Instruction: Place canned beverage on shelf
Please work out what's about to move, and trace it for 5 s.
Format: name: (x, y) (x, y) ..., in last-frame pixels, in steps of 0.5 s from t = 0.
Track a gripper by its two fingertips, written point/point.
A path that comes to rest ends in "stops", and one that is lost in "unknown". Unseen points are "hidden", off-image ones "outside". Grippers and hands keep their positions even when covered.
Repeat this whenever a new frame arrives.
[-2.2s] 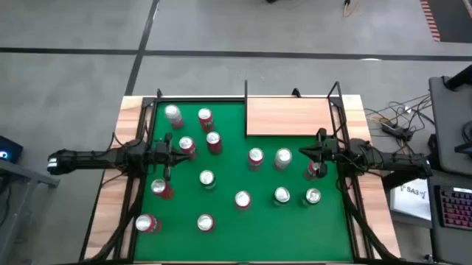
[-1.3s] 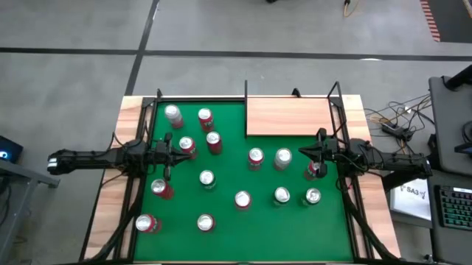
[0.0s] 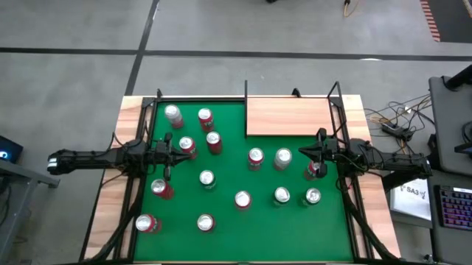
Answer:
robot's left gripper: (191, 157)/(191, 157) (189, 152)/(189, 152) (175, 141)/(175, 141) (177, 135)/(177, 135) (201, 140)/(201, 140) (183, 146)/(183, 146) (185, 146)/(186, 148) (183, 138)/(186, 153) (182, 135)/(186, 150) stops
robot's right gripper: (296, 152)/(296, 152) (297, 150)/(297, 150) (299, 146)/(299, 146) (295, 137)/(295, 137) stops

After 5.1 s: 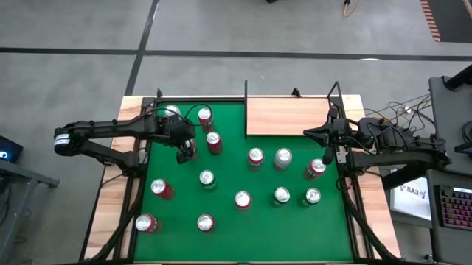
red soda can: (188, 148) (188, 148) (189, 148) (190, 149) (190, 144) (195, 132) (211, 138) (228, 143) (236, 150) (239, 154) (249, 136)
robot's left gripper: (185, 135)/(189, 149) (184, 137)/(189, 151) (186, 139)/(191, 152) (186, 139)/(190, 151) (186, 133)/(190, 145) (188, 122)/(192, 135) (205, 123)/(206, 138) (222, 132)/(222, 148) (231, 138)/(231, 153) (234, 144)/(233, 159) (245, 124)/(241, 140)
robot's right gripper: (296, 135)/(296, 135) (296, 135)/(296, 135) (296, 135)/(296, 135) (296, 135)/(296, 135) (296, 135)/(296, 135) (293, 134)/(293, 134) (279, 135)/(279, 135) (270, 139)/(270, 139) (267, 153)/(267, 153) (272, 172)/(272, 172) (284, 171)/(284, 171)

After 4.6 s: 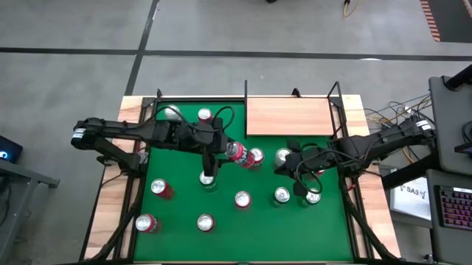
red soda can: (240, 155) (250, 134) (258, 125) (269, 122) (269, 120) (268, 119) (267, 121) stops
robot's left gripper: (235, 142)/(233, 158) (247, 121)/(242, 137) (256, 112)/(250, 127) (269, 110)/(264, 124) (271, 111)/(266, 124) (269, 110)/(265, 123) (266, 108)/(263, 121) (266, 112)/(263, 124) stops
robot's right gripper: (275, 173)/(275, 173) (285, 171)/(285, 171) (292, 169)/(292, 169) stops

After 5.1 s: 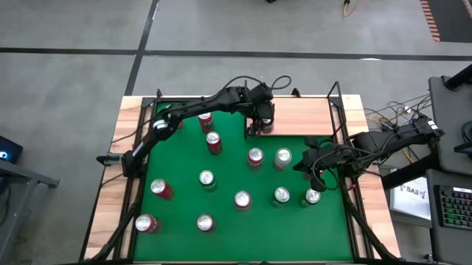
robot's left gripper: (266, 112)/(263, 126) (267, 110)/(264, 126) (267, 101)/(265, 117) (253, 119)/(253, 125) (244, 137)/(244, 137) (232, 129)/(232, 129) (225, 135)/(225, 135) (221, 131)/(221, 131) stops
robot's right gripper: (294, 170)/(294, 170) (294, 170)/(294, 170) (291, 156)/(291, 156) (280, 144)/(280, 144) (278, 134)/(278, 134) (271, 125)/(271, 125) (270, 132)/(270, 132) (267, 131)/(267, 131) (263, 120)/(263, 120) (277, 101)/(277, 101) (273, 105)/(273, 105)

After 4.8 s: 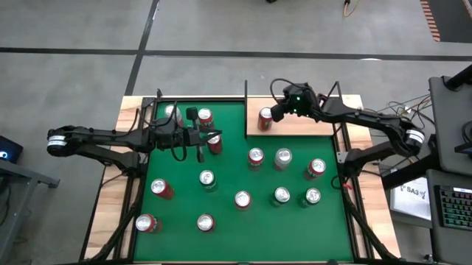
red soda can: (265, 119) (263, 121) (262, 122) (261, 123) (260, 123) (258, 121) (257, 120) (257, 119) (257, 116) (257, 114) (257, 112)
robot's right gripper: (276, 101)/(276, 101) (271, 109)/(271, 109) (271, 114)/(271, 114) (269, 119)/(269, 119) (268, 127)/(268, 127) (262, 125)/(262, 125) (260, 125)/(261, 125) (257, 121)/(257, 121) (259, 117)/(259, 117) stops

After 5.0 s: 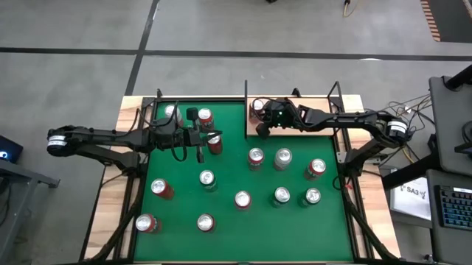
red soda can: (257, 112) (256, 110) (256, 108) (256, 107) (254, 103) (255, 101) stops
robot's right gripper: (258, 115)/(258, 115) (259, 111)/(259, 111) (258, 110)/(258, 110) (256, 106)/(256, 106) (255, 107)/(255, 107) (256, 102)/(256, 102) (257, 101)/(257, 101) (260, 103)/(260, 103) (259, 100)/(259, 100) (263, 104)/(263, 104) (262, 124)/(262, 124)

